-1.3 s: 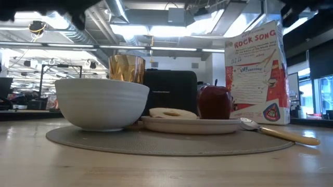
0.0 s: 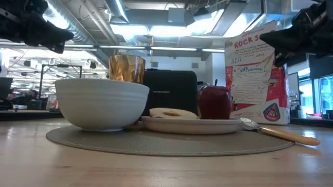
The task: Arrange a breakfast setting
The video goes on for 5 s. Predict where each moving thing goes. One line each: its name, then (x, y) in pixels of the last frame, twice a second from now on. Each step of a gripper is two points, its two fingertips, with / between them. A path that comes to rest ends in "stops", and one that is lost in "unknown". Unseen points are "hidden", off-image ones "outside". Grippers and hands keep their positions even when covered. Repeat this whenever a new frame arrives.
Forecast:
robot's right gripper: (260, 38)/(260, 38) (265, 36)/(265, 36) (260, 51)/(260, 51) stops

